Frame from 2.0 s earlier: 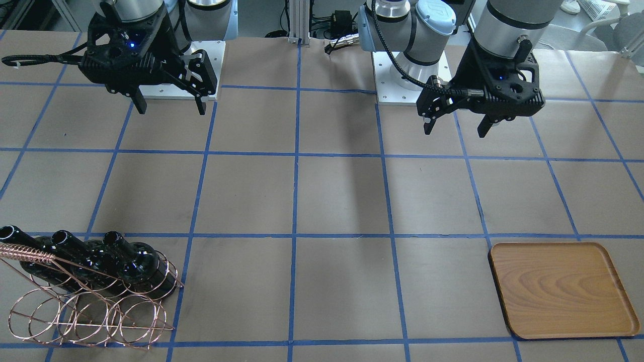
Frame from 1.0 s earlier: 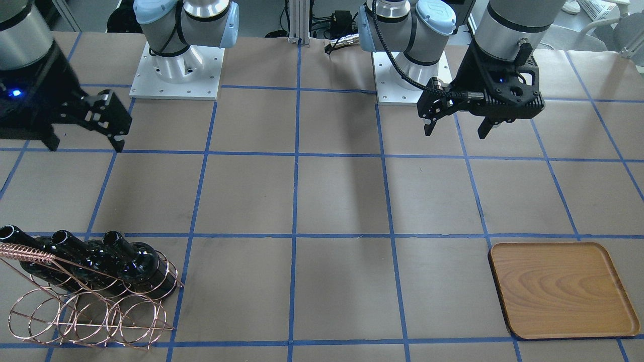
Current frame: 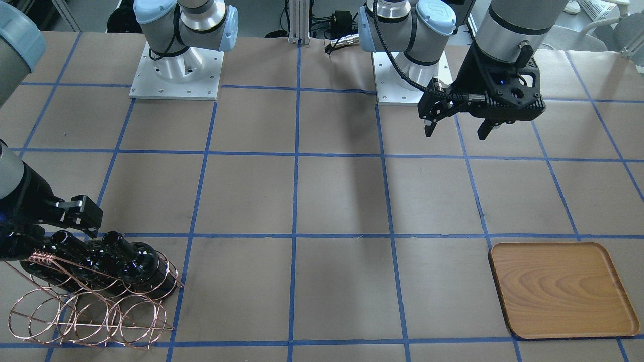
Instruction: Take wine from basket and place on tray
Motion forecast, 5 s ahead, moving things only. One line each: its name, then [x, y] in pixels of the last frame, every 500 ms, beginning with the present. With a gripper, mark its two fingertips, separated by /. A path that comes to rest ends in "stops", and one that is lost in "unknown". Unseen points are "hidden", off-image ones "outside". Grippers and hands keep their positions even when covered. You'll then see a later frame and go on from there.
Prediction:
dark wine bottle: [92, 260] [92, 260] [92, 260] [108, 228] [133, 187] [232, 202] [290, 206] [323, 203] [345, 201] stops
robot's left gripper: [478, 137]/[429, 134] [477, 138]/[428, 135] [477, 138]/[428, 135] [478, 138]/[429, 135] [487, 138]/[438, 136] [509, 140]/[460, 138] [521, 141]/[471, 139] [520, 141]/[470, 139] stops
robot's right gripper: [93, 232]/[40, 235] [90, 241]/[59, 243] [80, 240]/[60, 241] [47, 192]/[23, 192] [121, 146]/[101, 145] [240, 166]/[223, 163] [312, 179]/[296, 176] [340, 171]/[325, 167] [359, 170]/[344, 166] [360, 170]/[344, 165] [370, 168]/[334, 158]

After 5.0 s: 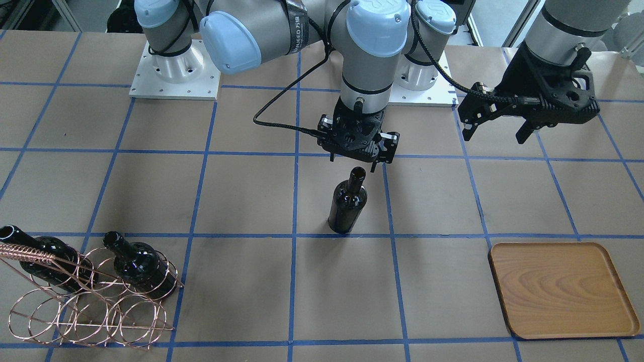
dark wine bottle: [347, 203] [347, 203] [347, 203] [347, 203] [347, 203] [347, 203] [347, 203] [349, 205] [351, 207] [368, 213] [432, 229]
robot's left gripper: [516, 141]/[467, 139] [511, 144]/[462, 141] [482, 144]/[433, 140] [429, 150]/[380, 146] [392, 173]/[345, 169] [378, 183]/[334, 179] [371, 182]/[335, 178] [370, 180]/[337, 176] [361, 175]/[347, 174] [373, 182]/[358, 180] [441, 200]/[425, 198]
robot's right gripper: [369, 169]/[334, 159] [356, 157]/[312, 149] [264, 128]/[211, 122] [190, 103]/[133, 98] [190, 110]/[136, 106] [179, 122]/[122, 116] [177, 122]/[119, 116] [176, 117]/[118, 111] [188, 114]/[132, 110] [187, 107]/[131, 103] [185, 104]/[129, 100]

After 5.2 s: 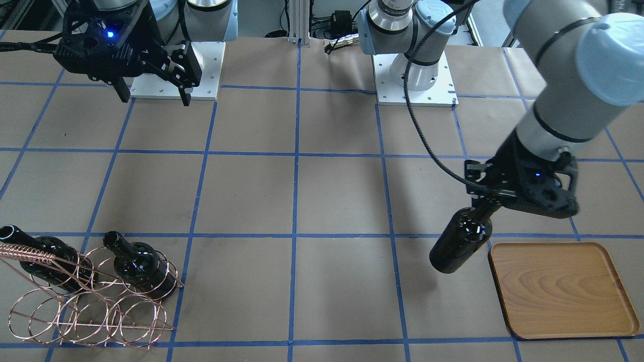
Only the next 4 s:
dark wine bottle: [463, 237] [535, 245] [585, 253] [586, 262] [588, 272] stops
robot's left gripper: [491, 206]/[475, 203] [589, 211]/[572, 207] [632, 232]/[615, 228] [632, 251]/[616, 247] [636, 253]/[613, 248] outside/[605, 222] [612, 173]/[559, 163] [538, 137]/[484, 129] [489, 119]/[435, 113]

